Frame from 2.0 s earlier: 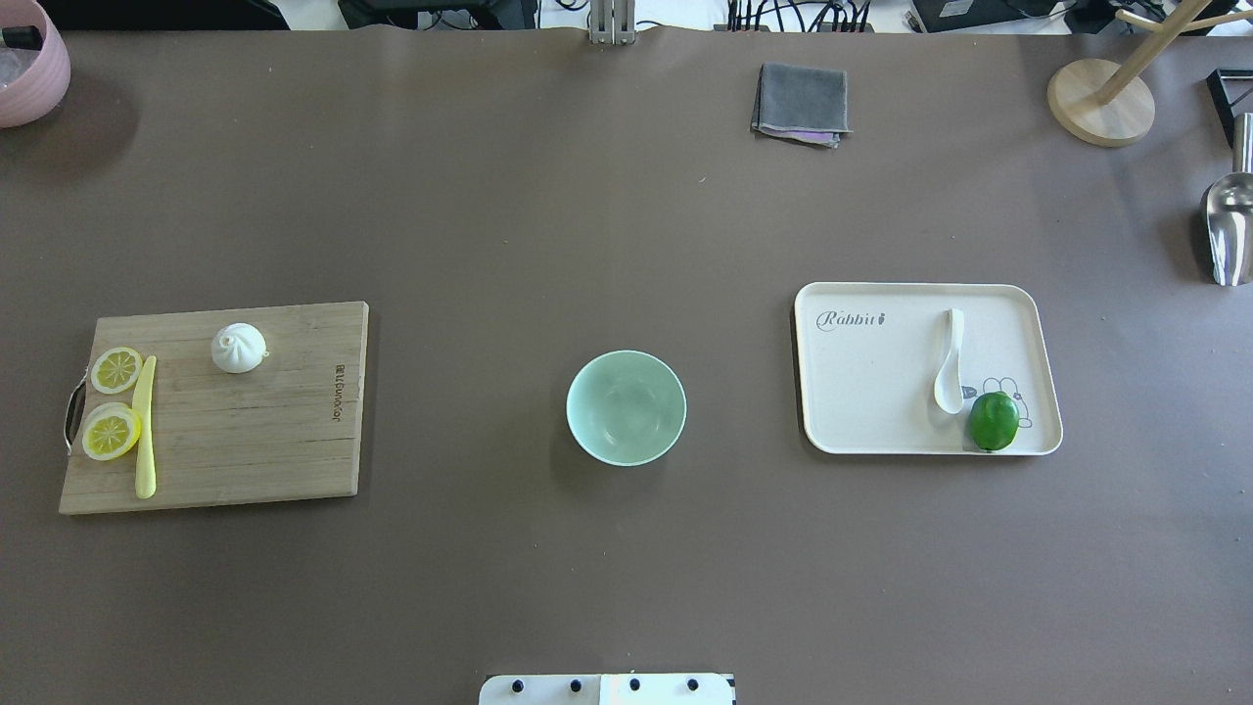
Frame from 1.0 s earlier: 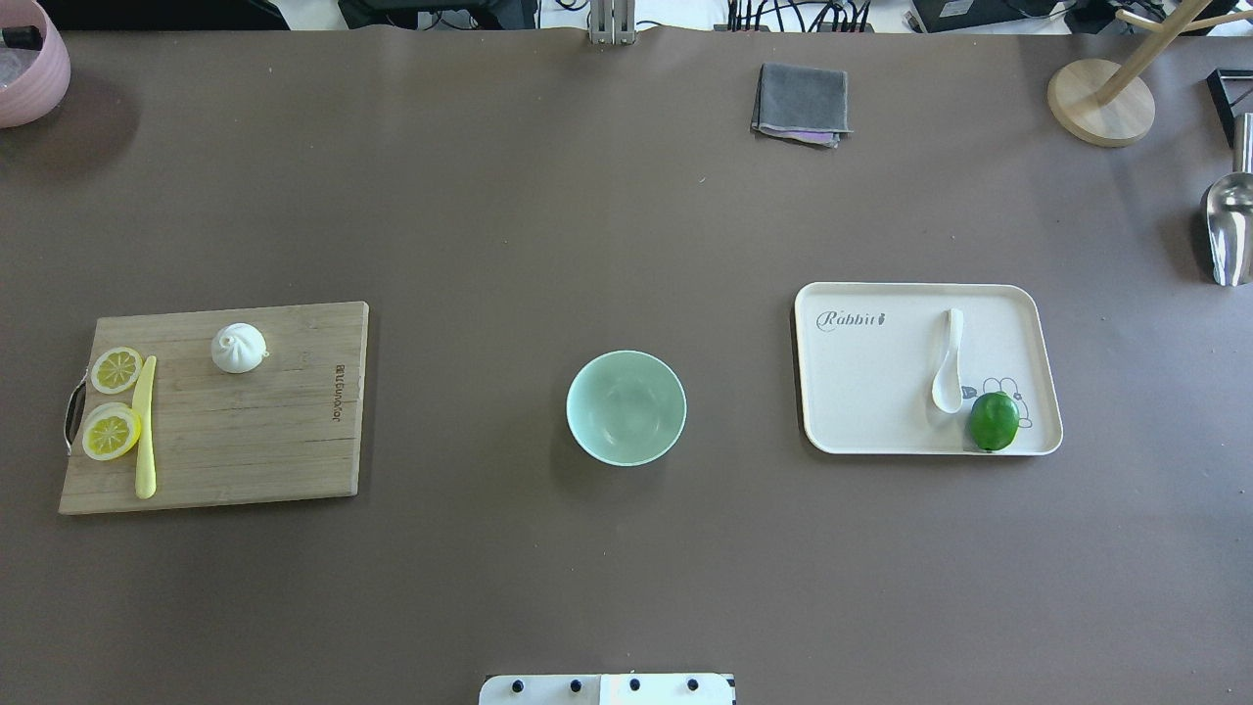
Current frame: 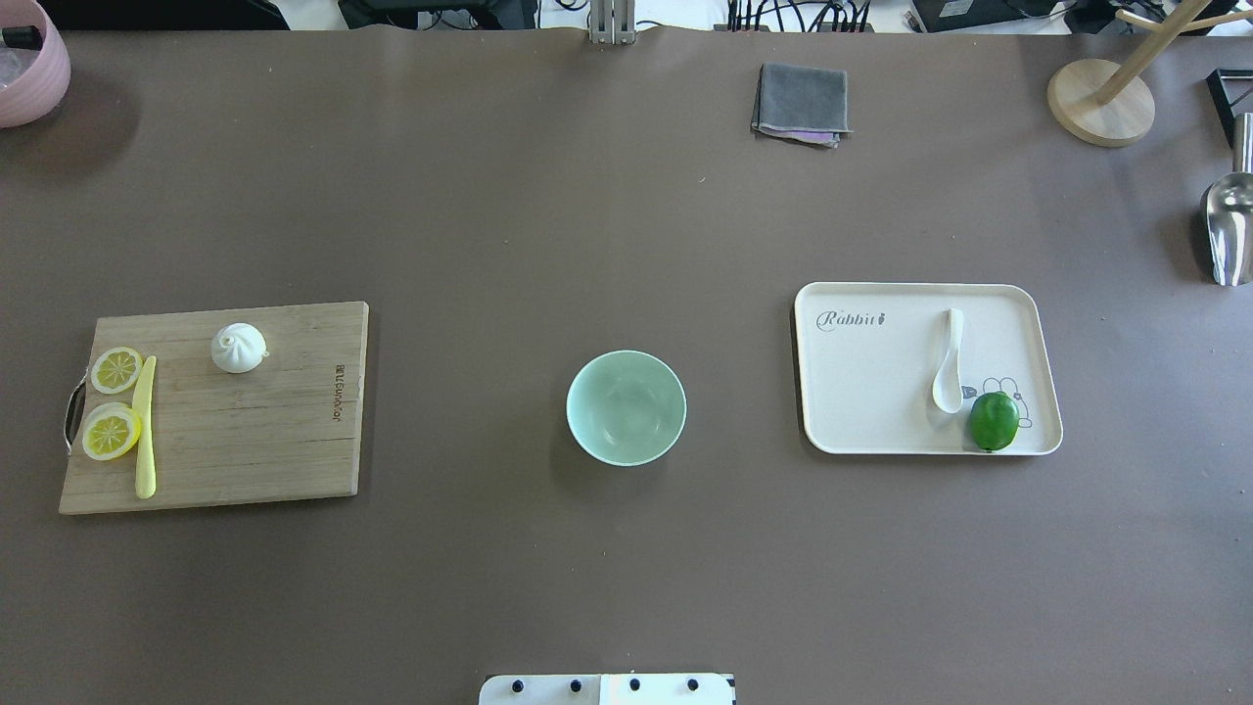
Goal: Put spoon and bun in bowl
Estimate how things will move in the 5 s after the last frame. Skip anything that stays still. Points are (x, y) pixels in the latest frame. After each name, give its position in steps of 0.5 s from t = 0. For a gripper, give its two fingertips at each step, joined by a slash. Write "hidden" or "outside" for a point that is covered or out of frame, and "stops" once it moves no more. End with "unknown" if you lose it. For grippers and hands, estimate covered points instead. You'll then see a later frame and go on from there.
white ceramic spoon: (948, 368) (944, 366) (953, 368) (951, 367) (946, 366) (946, 366) (949, 367) (954, 367) (959, 364) (965, 361) (930, 339)
robot's left gripper: outside outside outside outside/(14, 159) (49, 173)/(118, 182) (95, 194)/(160, 207) (104, 203)/(168, 216) (104, 203)/(169, 217) (105, 202)/(169, 216) (106, 200)/(170, 214) (112, 224)/(175, 238)
robot's right gripper: outside outside outside (1159, 197)/(1229, 193) (1014, 229)/(1085, 237) (943, 286)/(1013, 294) (929, 324)/(998, 330) (924, 341)/(988, 345) (936, 348)/(970, 350) (953, 333)/(959, 333) (932, 277)/(938, 279)

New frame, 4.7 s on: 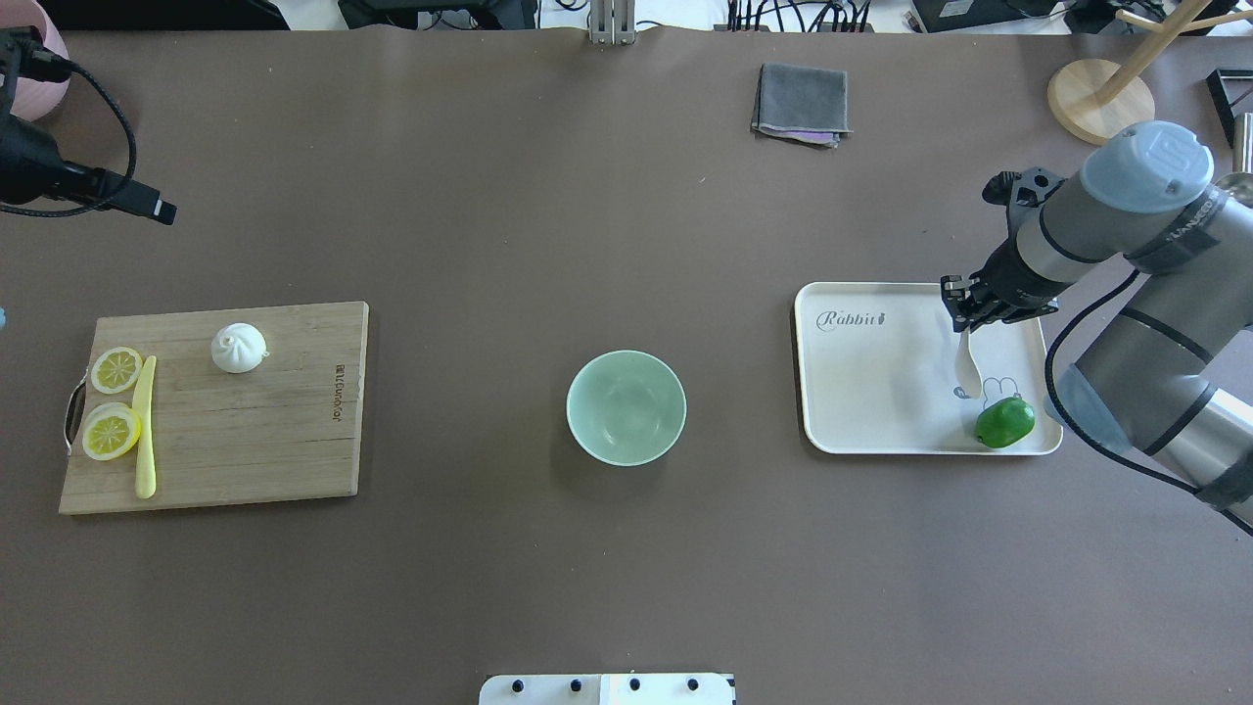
white ceramic spoon: (967, 360) (901, 323) (840, 311) (783, 317) (738, 331) (706, 339) (661, 373) (624, 410) (622, 403) stops
white steamed bun: (239, 347) (239, 347) (239, 347) (240, 347) (247, 347) (258, 319) (323, 280) (409, 280) (434, 290) (472, 308) (566, 365)
robot's left gripper: (105, 203)/(169, 217) (127, 251)/(188, 268) (152, 309)/(209, 331) (182, 339)/(236, 364) (217, 349)/(260, 371) (239, 331)/(250, 336) (323, 285)/(332, 287) (401, 294)/(409, 295) (419, 303)/(426, 304) (459, 319)/(467, 319) (564, 384)/(572, 384)
robot's right gripper: (955, 308)/(960, 309) (894, 265)/(900, 266) (810, 268)/(816, 269) (758, 272)/(764, 273) (730, 281)/(736, 282) (701, 286)/(707, 287) (654, 331)/(661, 331) (618, 361)/(624, 361) (613, 359)/(620, 359) (606, 323)/(662, 330) (691, 267)/(767, 276)

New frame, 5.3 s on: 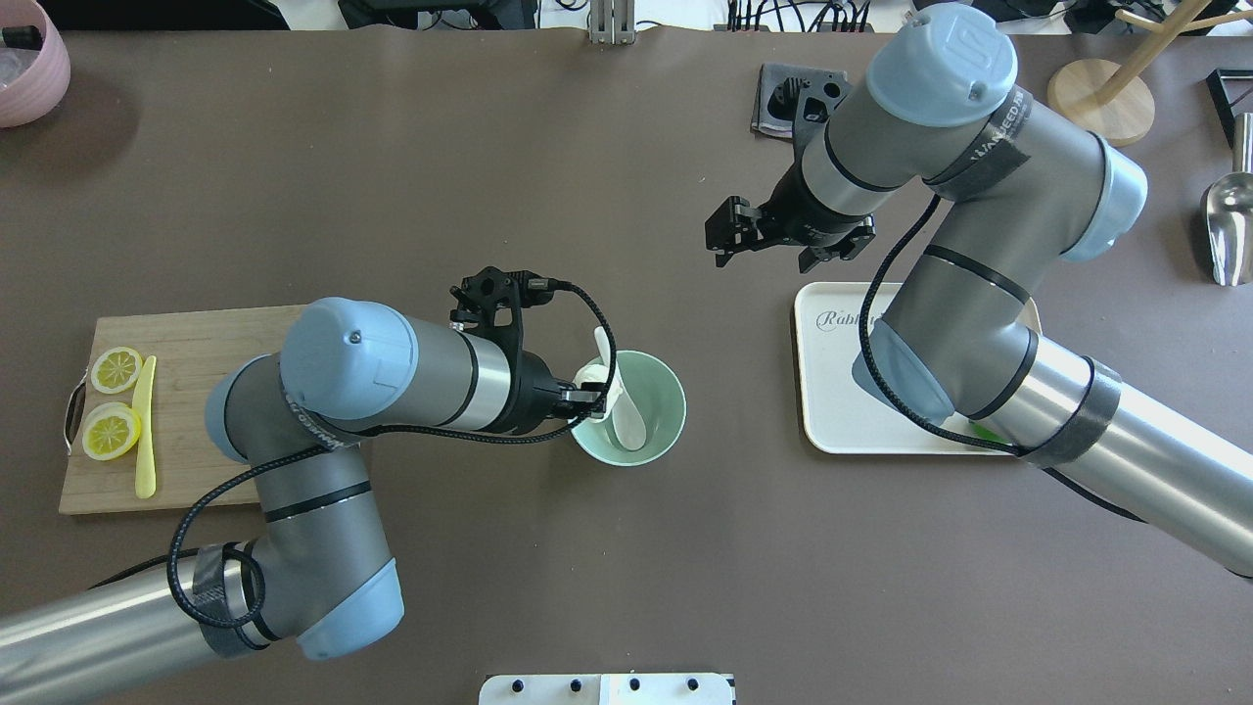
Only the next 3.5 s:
white steamed bun: (597, 390) (642, 421) (640, 433) stops
robot's left gripper: (603, 414)/(611, 414) (609, 413)/(647, 412) (509, 353)/(584, 357) (284, 275)/(363, 292) outside/(7, 191) outside outside outside
robot's right gripper: (734, 259)/(809, 262) (767, 261)/(840, 259) (834, 258)/(908, 256) (950, 247)/(1026, 248) (1149, 253)/(1225, 240) outside outside outside

